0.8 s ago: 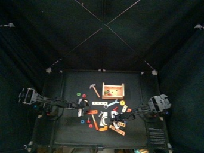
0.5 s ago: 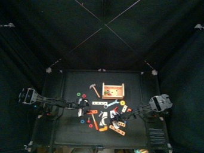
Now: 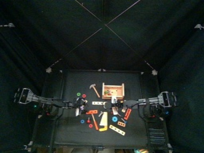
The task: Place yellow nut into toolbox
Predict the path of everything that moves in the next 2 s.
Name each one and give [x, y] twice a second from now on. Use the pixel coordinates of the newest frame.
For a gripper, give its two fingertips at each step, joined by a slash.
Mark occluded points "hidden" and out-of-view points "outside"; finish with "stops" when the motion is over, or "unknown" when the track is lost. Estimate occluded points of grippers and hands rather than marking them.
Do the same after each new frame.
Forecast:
yellow nut: [110, 109] [109, 98] [109, 92] stops
robot's left gripper: [90, 106]/[89, 113] [84, 104]/[83, 111] stops
robot's right gripper: [107, 110]/[107, 107] [110, 96]/[110, 93] [112, 93]/[113, 90] [112, 95]/[113, 89] [111, 95]/[113, 89]

